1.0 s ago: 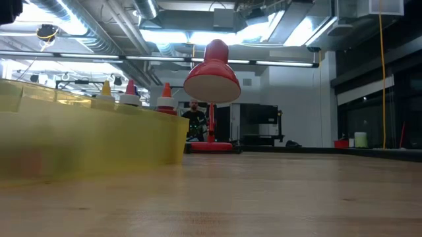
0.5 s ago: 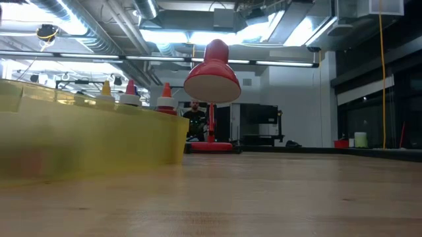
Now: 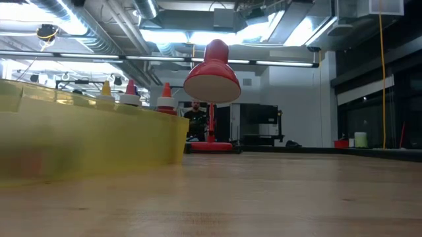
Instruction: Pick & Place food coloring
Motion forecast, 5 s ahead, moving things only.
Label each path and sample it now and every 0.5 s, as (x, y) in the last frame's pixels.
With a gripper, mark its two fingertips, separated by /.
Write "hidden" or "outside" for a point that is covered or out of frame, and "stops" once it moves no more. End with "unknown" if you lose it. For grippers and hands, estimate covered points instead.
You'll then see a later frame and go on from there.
robot's left gripper: outside (110, 17)/outside (113, 46)/(106, 22) (117, 50)/(110, 28) (117, 58)/(111, 39) (118, 54)/(117, 40) (120, 65)/(119, 53) (119, 74)/(119, 63) stops
robot's right gripper: outside outside/(330, 10) (342, 28)/(333, 50) (333, 40)/(326, 57) (328, 56)/(325, 70) (323, 62)/(321, 74) (323, 68)/(321, 79) (318, 83)/(320, 92) stops

